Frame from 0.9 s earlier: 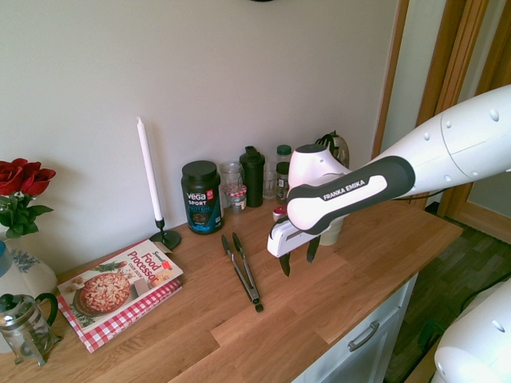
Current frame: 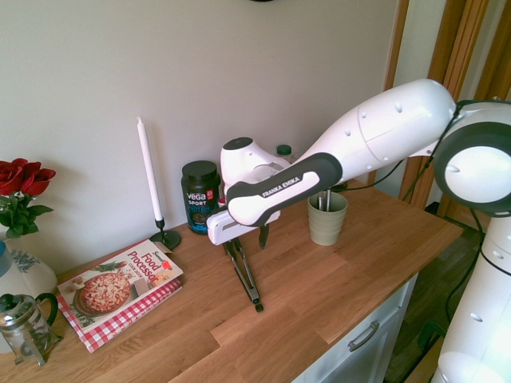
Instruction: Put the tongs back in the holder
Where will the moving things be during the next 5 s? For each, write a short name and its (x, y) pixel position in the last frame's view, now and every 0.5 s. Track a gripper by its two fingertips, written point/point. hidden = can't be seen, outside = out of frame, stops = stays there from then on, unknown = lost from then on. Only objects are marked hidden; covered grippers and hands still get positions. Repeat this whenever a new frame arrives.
metal tongs with black tips: (243, 271) (243, 271) (243, 271) (243, 271) (243, 271) (241, 267) (244, 237) (267, 185) (298, 150) (321, 156) (317, 185)
robot gripper: (236, 262)/(262, 249) (214, 266)/(243, 254) (214, 266)/(242, 257) (220, 264)/(240, 258) (226, 262)/(236, 259) (231, 255)/(235, 253) (234, 220)/(239, 219) (258, 172)/(263, 170) (291, 137)/(296, 135) (314, 142)/(319, 140) (311, 172)/(316, 170)

